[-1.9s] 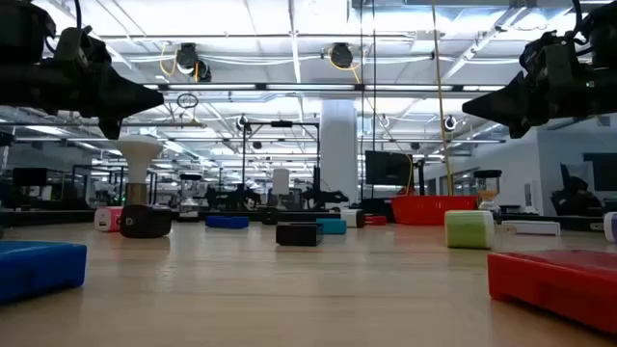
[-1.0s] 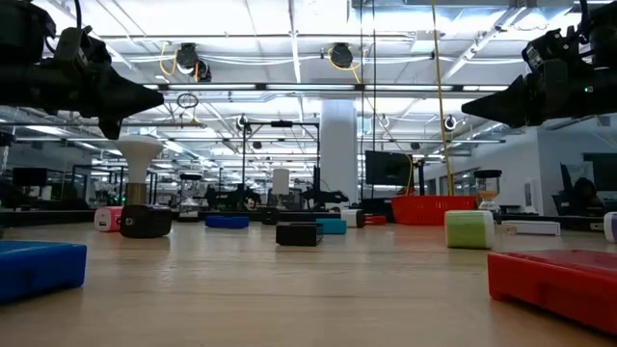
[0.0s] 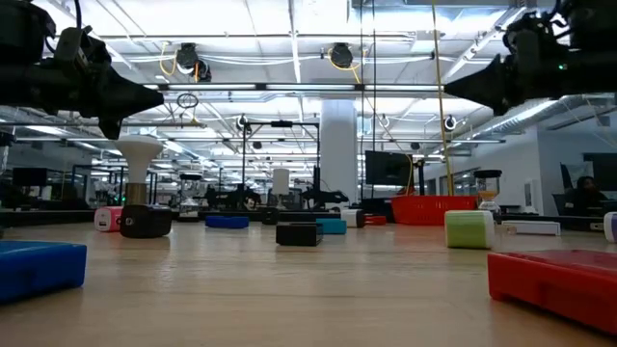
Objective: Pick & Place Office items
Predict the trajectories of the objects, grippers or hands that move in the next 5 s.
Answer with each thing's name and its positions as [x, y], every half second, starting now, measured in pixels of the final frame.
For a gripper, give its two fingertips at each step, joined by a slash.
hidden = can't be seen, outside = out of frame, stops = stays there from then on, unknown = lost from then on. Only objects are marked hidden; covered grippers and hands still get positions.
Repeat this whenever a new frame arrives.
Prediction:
robot's right gripper: [444, 88]/[444, 88] [411, 65]/[411, 65] [389, 93]/[389, 93] [383, 91]/[383, 92] [384, 87]/[384, 87] [365, 66]/[365, 67] [443, 120]/[444, 120] [474, 141]/[496, 144] [471, 166]/[501, 165] [482, 186]/[510, 183] [481, 186]/[500, 186]

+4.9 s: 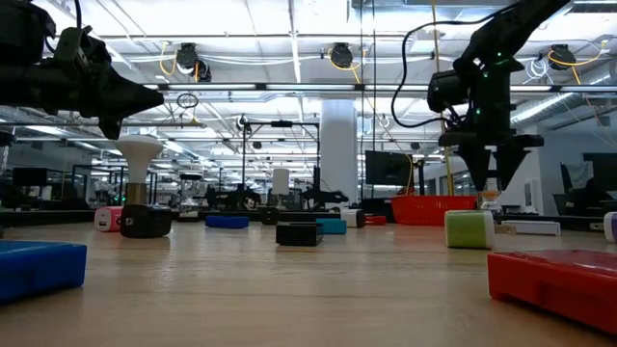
hourglass with orange sand: [490, 198] [464, 182] [443, 171] [443, 187] [443, 199] stops
robot's left gripper: [164, 100]/[163, 97] [164, 100]/[163, 97] [164, 100]/[163, 97] [164, 100]/[163, 97] [164, 100]/[163, 97] [164, 100]/[163, 97] [164, 100]/[163, 97] [165, 90]/[165, 87] [162, 62]/[161, 58] [190, 67]/[191, 64] [220, 81]/[222, 79]
robot's right gripper: [482, 189]/[502, 188] [445, 139]/[463, 142] [439, 177]/[453, 176] [436, 183]/[449, 182] [434, 189]/[448, 187] [434, 174]/[451, 172] [430, 102]/[438, 103] [386, 63]/[386, 64] [394, 73]/[394, 73] [399, 59]/[399, 59] [399, 59]/[399, 59]

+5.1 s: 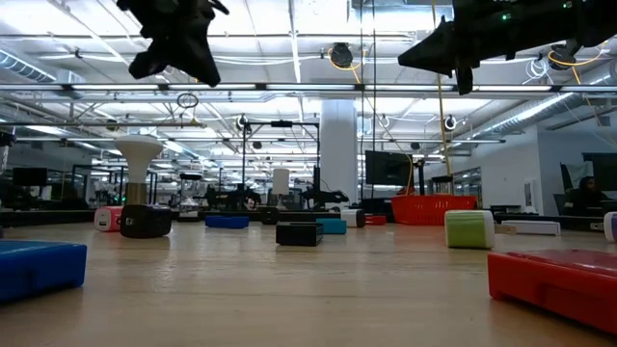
small dark blue power bank: [227, 222] [227, 222] [227, 222] [227, 222] [227, 222] [227, 222] [226, 222] [225, 222] [201, 184] [161, 121] [121, 59]
robot's left gripper: [219, 86]/[221, 84] [219, 98]/[222, 97] [210, 107]/[214, 106] [184, 114]/[211, 104] [181, 152]/[200, 143] [217, 159]/[219, 154] [241, 195]/[232, 198] [236, 225]/[220, 229] [231, 226]/[226, 228] [206, 167]/[211, 163] [152, 78]/[162, 61]
robot's right gripper: [399, 59]/[399, 59] [399, 59]/[399, 59] [399, 59]/[399, 59] [399, 59]/[399, 59] [399, 59]/[399, 59] [399, 59]/[399, 59] [398, 53]/[398, 54] [397, 44]/[397, 44] stops

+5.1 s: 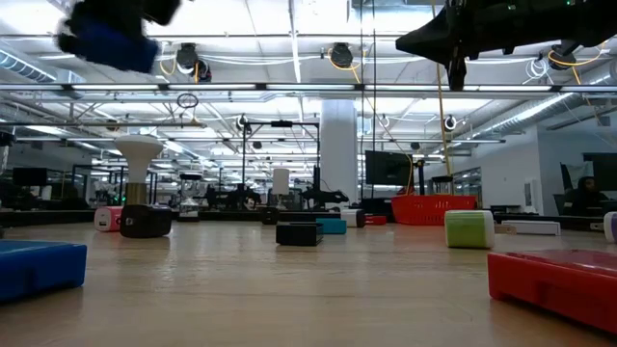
robot's left gripper: [121, 64]/[131, 44] outside outside outside outside outside [18, 39]/[24, 20] [213, 43]/[213, 40] [268, 79]/[268, 78] [267, 106]/[268, 104] [267, 108]/[267, 106]
robot's right gripper: [397, 43]/[397, 43] [397, 49]/[397, 49] [397, 50]/[397, 50] [397, 49]/[397, 49] [397, 46]/[397, 46] [397, 46]/[397, 46] [397, 51]/[397, 51] [406, 86]/[406, 86] [460, 135]/[462, 137] [499, 205]/[501, 208] [496, 222]/[495, 224]

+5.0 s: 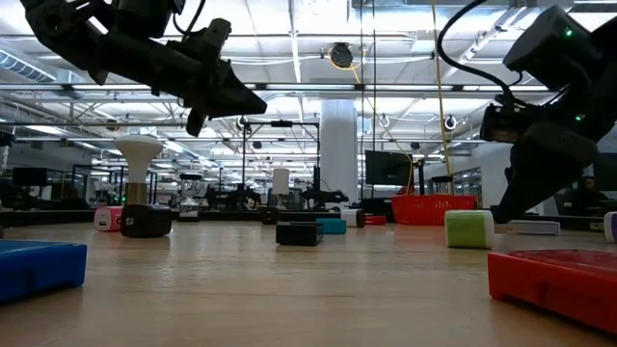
light blue and white wall charger: hidden hidden [469, 206] [537, 189] [585, 212] [570, 220] [549, 221] [541, 222] [541, 222] [541, 222] hidden
robot's right gripper: [496, 222]/[495, 224] [484, 233]/[484, 233] [473, 203]/[473, 204] [591, 184]/[594, 186] outside [605, 208]/[611, 208] [572, 188]/[582, 189] [526, 172]/[558, 174] [522, 196]/[554, 194] [526, 212]/[556, 208] [522, 226]/[549, 225]

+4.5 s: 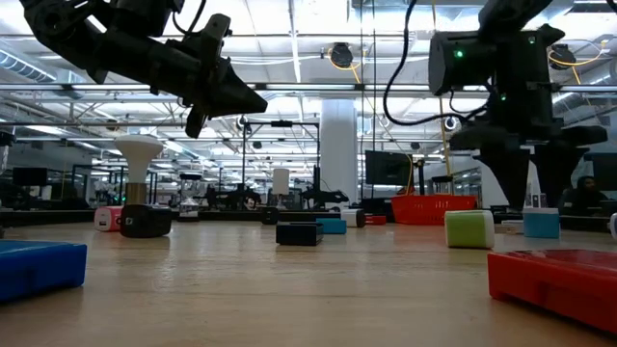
robot's right gripper: [526, 212]/[556, 208] [522, 226]/[549, 225] [535, 205]/[552, 206] outside outside outside outside outside outside stops

